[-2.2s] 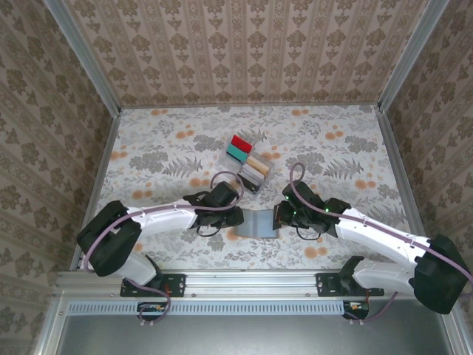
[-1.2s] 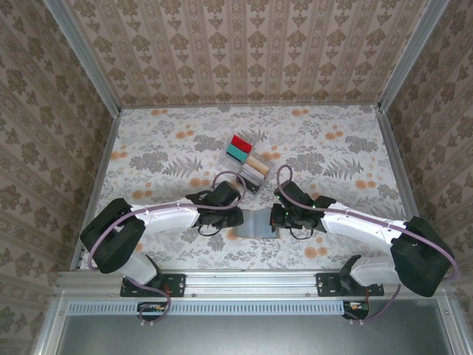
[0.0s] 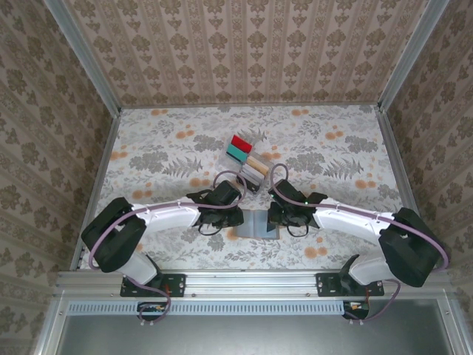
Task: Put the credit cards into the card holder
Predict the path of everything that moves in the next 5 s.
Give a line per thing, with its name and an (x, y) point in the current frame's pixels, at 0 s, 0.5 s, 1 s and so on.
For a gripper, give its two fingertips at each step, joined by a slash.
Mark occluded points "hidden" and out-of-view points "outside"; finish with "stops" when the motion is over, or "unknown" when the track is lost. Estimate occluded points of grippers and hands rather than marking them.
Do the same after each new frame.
open card holder wallet: (257, 223) (256, 223) (256, 223) (254, 222) (251, 222) stops
black credit card: (271, 220) (256, 219) (260, 219) (259, 220) (256, 221) (253, 220) (250, 220) (246, 220) (243, 221) stops
robot's left gripper: (234, 220)/(240, 220) (234, 222)/(238, 221) (236, 221)/(239, 220) (233, 222)/(238, 221) (219, 218)/(235, 214) (221, 221)/(232, 219) (226, 220)/(229, 220) stops
robot's right gripper: (274, 217)/(274, 217) (258, 216)/(258, 216) (265, 209)/(265, 209) (260, 221)/(261, 221) (257, 220)/(258, 220) (256, 219)/(257, 219) (252, 219)/(253, 219) (247, 219)/(247, 219) (248, 220)/(253, 221) (247, 222)/(248, 222) (251, 222)/(255, 223)

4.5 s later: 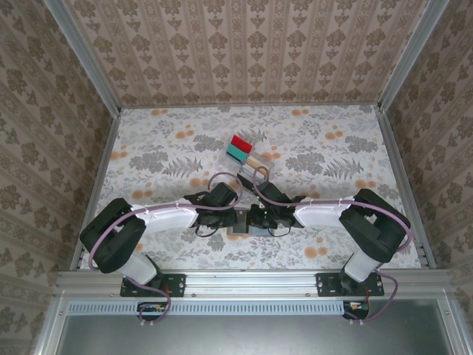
robot's left gripper: (228, 220)/(233, 220) (227, 220)/(232, 220) (228, 220)/(232, 220) (227, 220)/(233, 219) (227, 220)/(236, 218) (227, 220)/(235, 219) (227, 221)/(234, 219) (216, 207)/(227, 203) (210, 193)/(222, 186) stops
robot's right gripper: (247, 222)/(248, 222) (252, 222)/(255, 223) (265, 224)/(266, 224) (253, 217)/(255, 218) (250, 223)/(251, 224) (246, 223)/(247, 223) (258, 223)/(262, 223) (259, 183)/(266, 182) (252, 177)/(259, 172) (253, 176)/(260, 170) (256, 172)/(260, 168)

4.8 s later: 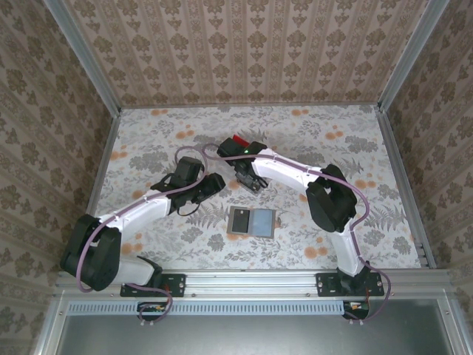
white credit card: hidden hidden hidden hidden (253, 169) (253, 167) (250, 165) (241, 162) (238, 160) stops
robot's left gripper: (209, 191)/(221, 184) (209, 192)/(221, 185) (209, 192)/(221, 185) (209, 193)/(221, 186) (210, 193)/(223, 185) (213, 189)/(226, 181) (218, 176)/(230, 166) (228, 163)/(235, 153) (233, 151)/(234, 151) (232, 152)/(232, 152) (232, 156)/(233, 151)
robot's right gripper: (255, 174)/(261, 168) (257, 170)/(259, 168) (257, 169)/(258, 169) (257, 170)/(258, 170) (259, 169)/(259, 169) (258, 166)/(258, 166) (255, 165)/(255, 165) (245, 162)/(245, 162) (245, 160)/(246, 160) (242, 157)/(245, 161) (243, 154)/(243, 154)

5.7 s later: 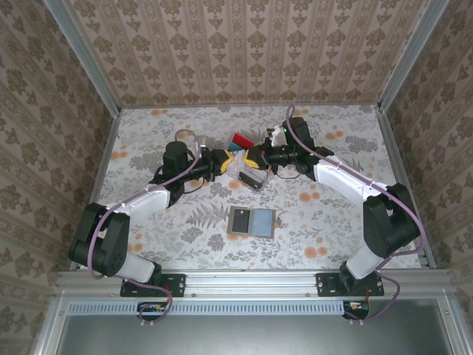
white credit card: (236, 162) (238, 164) (236, 181) (235, 199) (234, 212) (240, 220) (245, 220) (246, 220) stops
robot's left gripper: (232, 160)/(233, 157) (232, 162)/(232, 160) (231, 162)/(231, 162) (236, 193)/(236, 193) (230, 206)/(230, 206) (239, 214)/(239, 214) (243, 212)/(243, 212) (246, 213)/(246, 213) (247, 213)/(247, 213) stops
robot's right gripper: (243, 159)/(243, 160) (243, 162)/(244, 162) (244, 164)/(244, 165) (253, 193)/(256, 195) (260, 213)/(263, 214) (272, 218)/(275, 218) (278, 222)/(280, 222) (278, 222)/(279, 222) stops

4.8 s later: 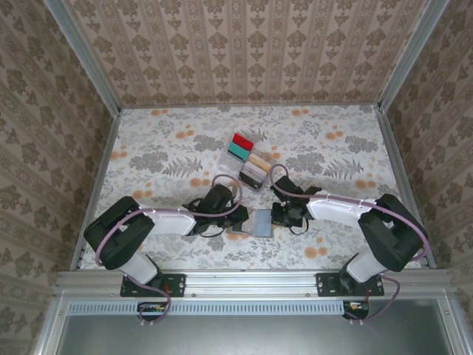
robot's left gripper: (245, 216)/(247, 215) (245, 217)/(251, 216) (242, 219)/(253, 218) (240, 221)/(249, 220) (245, 221)/(255, 220) (248, 221)/(259, 220) (240, 213)/(255, 210) (216, 192)/(232, 185) (215, 187)/(232, 178) stops
robot's right gripper: (275, 222)/(277, 222) (273, 221)/(276, 221) (271, 220)/(274, 221) (271, 220)/(273, 221) (270, 220)/(273, 221) (270, 220)/(272, 221) (272, 211)/(280, 213) (262, 160)/(274, 156) (258, 163)/(267, 157) (259, 164)/(267, 157) (263, 160)/(269, 154)

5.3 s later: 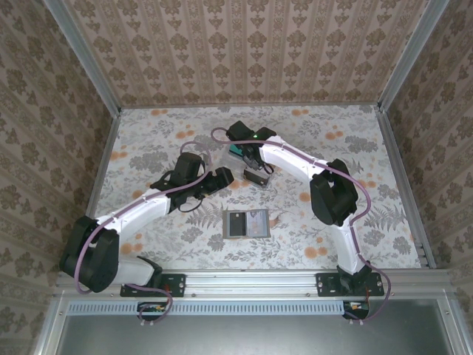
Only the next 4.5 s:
orange credit card: hidden hidden hidden hidden hidden (267, 153) (252, 169) (249, 167) (246, 166) (254, 192)
robot's left gripper: (214, 187)/(230, 178) (214, 188)/(231, 179) (214, 189)/(231, 180) (215, 189)/(232, 180) (215, 189)/(232, 180) (216, 185)/(233, 176) (228, 171)/(239, 161) (240, 161)/(241, 159) (240, 156)/(240, 156) (221, 187)/(234, 177)
robot's right gripper: (263, 158)/(268, 154) (264, 157)/(267, 153) (265, 156)/(267, 153) (265, 152)/(267, 151) (266, 151)/(266, 151) (273, 149)/(273, 149) (258, 168)/(258, 168) (250, 165)/(251, 165) (246, 161)/(247, 164) (259, 185)/(259, 185)

